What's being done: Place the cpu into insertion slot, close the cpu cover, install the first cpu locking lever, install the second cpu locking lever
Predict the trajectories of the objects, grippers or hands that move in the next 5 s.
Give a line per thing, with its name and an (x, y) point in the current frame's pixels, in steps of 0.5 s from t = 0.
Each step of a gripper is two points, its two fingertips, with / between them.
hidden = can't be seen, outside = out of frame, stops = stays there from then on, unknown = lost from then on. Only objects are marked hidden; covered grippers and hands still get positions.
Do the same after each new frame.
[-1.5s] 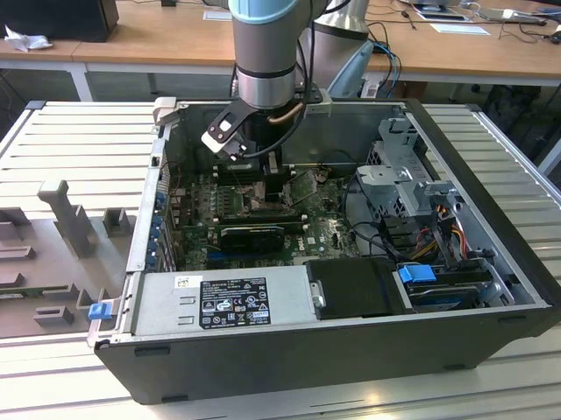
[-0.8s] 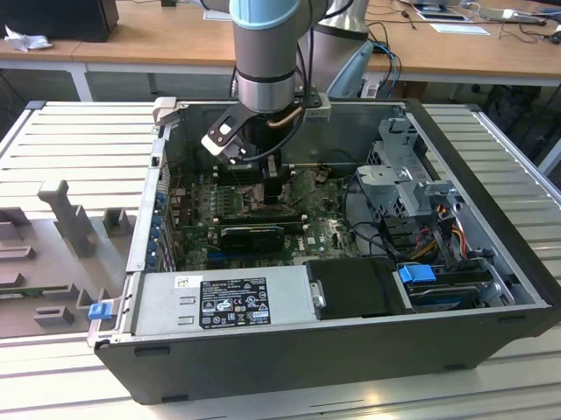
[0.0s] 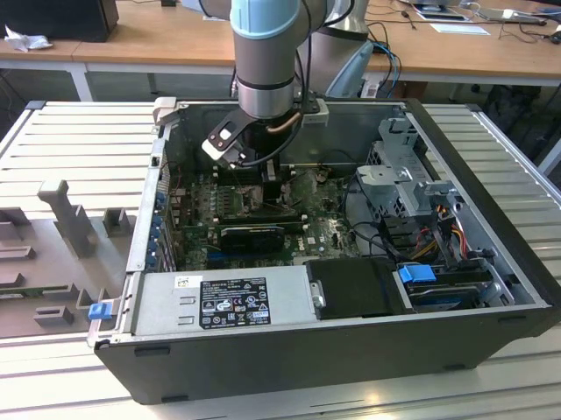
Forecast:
gripper: (269, 206)/(266, 189) (267, 208)/(265, 191) (267, 210)/(265, 192) (267, 210)/(265, 192) (267, 209)/(265, 189) (267, 208)/(265, 188) (267, 206)/(265, 186) (266, 201)/(266, 194) (266, 194)/(266, 194) (267, 190)/(267, 190) (270, 190)/(270, 190)

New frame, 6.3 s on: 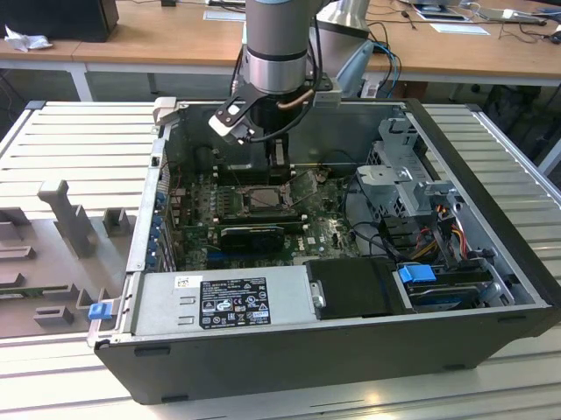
gripper: (275, 184)/(275, 184) (279, 184)/(279, 184) (279, 180)/(279, 180) (286, 178)/(286, 177) (295, 178)/(295, 177) (300, 178)/(300, 177) (307, 178)/(307, 177) (314, 178)/(314, 177) (321, 179)/(321, 178) (327, 180)/(327, 179) (327, 183)/(327, 183)

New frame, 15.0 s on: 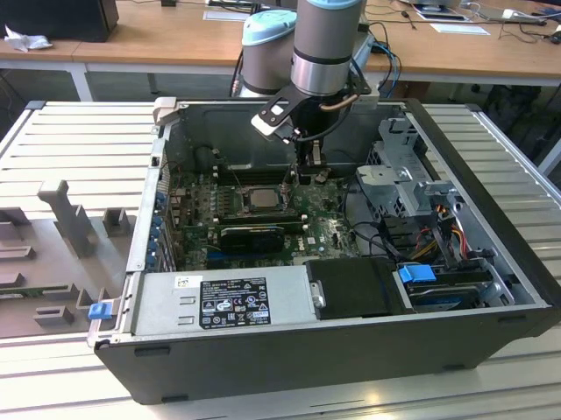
metal CPU cover: (288, 182) (282, 186) (276, 190) (270, 194) (266, 198) stops
gripper: (303, 184)/(303, 184) (302, 184)/(302, 184) (300, 184)/(300, 184) (294, 184)/(294, 184) (289, 185)/(289, 184) (281, 187)/(281, 186) (274, 190)/(274, 190) (267, 191)/(267, 190) (262, 191)/(262, 190) (262, 186)/(262, 186) (262, 178)/(262, 178)

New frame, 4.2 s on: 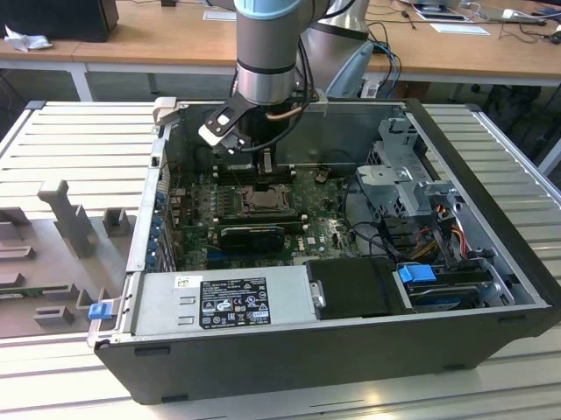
gripper: (261, 190)/(261, 190) (262, 184)/(262, 184) (262, 176)/(262, 176) stops

